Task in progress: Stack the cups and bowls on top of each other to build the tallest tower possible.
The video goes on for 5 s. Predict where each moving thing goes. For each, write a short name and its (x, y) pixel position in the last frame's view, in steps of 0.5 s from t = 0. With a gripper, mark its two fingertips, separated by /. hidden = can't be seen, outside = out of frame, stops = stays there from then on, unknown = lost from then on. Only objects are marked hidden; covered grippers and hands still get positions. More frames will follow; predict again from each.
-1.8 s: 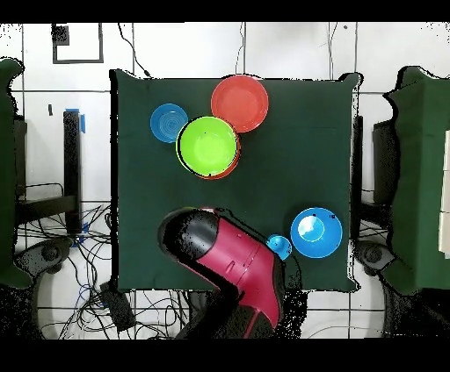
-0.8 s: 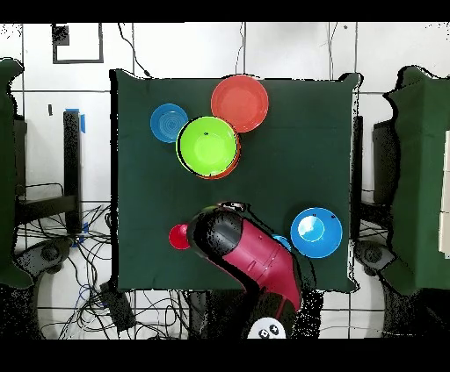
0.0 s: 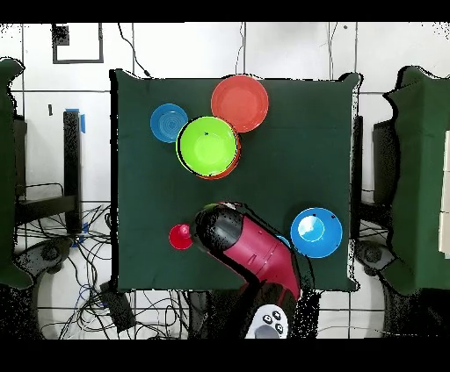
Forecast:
gripper: (235, 214)/(235, 229) (234, 213)/(234, 228) (240, 209)/(240, 224) (245, 209)/(244, 224) (247, 212)/(246, 226) (244, 225)/(243, 239) (239, 240)/(237, 254) (232, 239)/(231, 252) stops

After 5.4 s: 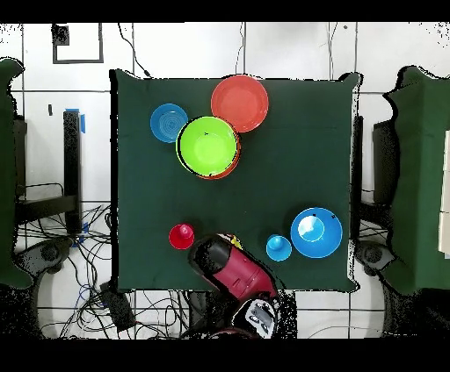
gripper: (229, 244)/(228, 258) (230, 247)/(229, 261) (233, 245)/(231, 259) (234, 244)/(232, 257) (229, 239)/(227, 252) (231, 238)/(230, 251) (233, 238)/(231, 251) (230, 241)/(229, 254) (221, 250)/(220, 263) (222, 253)/(221, 267) (223, 253)/(222, 267)

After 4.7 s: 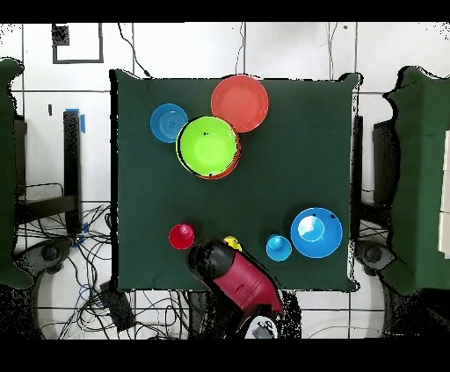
yellow cup: (229, 248) (229, 248) (229, 248) (229, 248) (229, 248) (229, 249) (230, 251) (232, 258) (227, 263) (223, 262) (218, 262)
gripper: (223, 253)/(222, 267) (223, 253)/(222, 267) (225, 251)/(223, 265) (229, 256)/(227, 270) (237, 256)/(235, 270) (238, 255)/(235, 269) (233, 261)/(231, 274) (229, 269)/(228, 283) (227, 281)/(227, 281) (230, 284)/(230, 284) (231, 284)/(231, 284)

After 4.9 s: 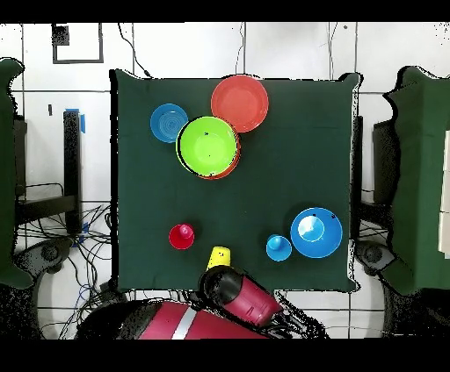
gripper: (230, 285)/(230, 285) (232, 283)/(232, 283) (236, 279)/(236, 279) (249, 258)/(249, 258) (262, 230)/(262, 230) (263, 221)/(263, 221) (256, 223)/(256, 223) (252, 217)/(254, 230) (254, 214)/(256, 228) (257, 215)/(260, 229) (269, 210)/(271, 224)

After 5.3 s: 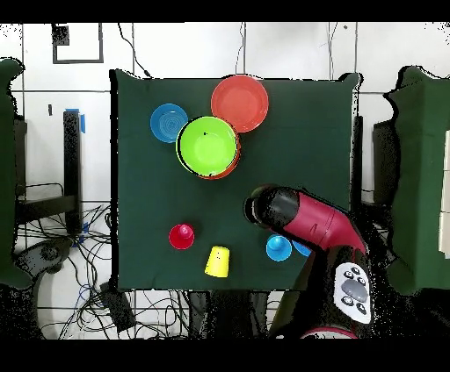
gripper: (275, 201)/(277, 215) (270, 196)/(273, 210) (268, 198)/(271, 212) (271, 205)/(274, 215) (271, 214)/(271, 214) (267, 208)/(271, 219) (268, 207)/(272, 219) (278, 208)/(281, 221) (280, 211)/(283, 225) (274, 222)/(277, 236) (276, 231)/(279, 245)

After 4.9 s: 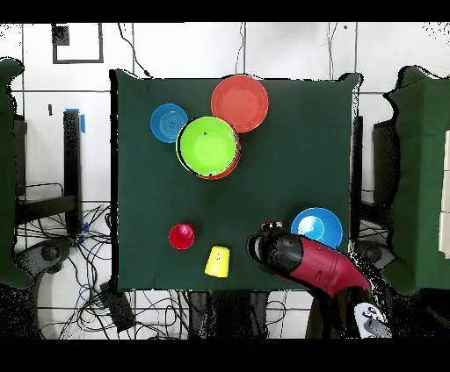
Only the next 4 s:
gripper: (274, 229)/(277, 243) (278, 235)/(281, 248) (275, 237)/(278, 251) (272, 236)/(276, 249) (269, 230)/(273, 243) (265, 231)/(269, 243) (265, 232)/(268, 244) (266, 238)/(266, 238) (267, 238)/(267, 238)

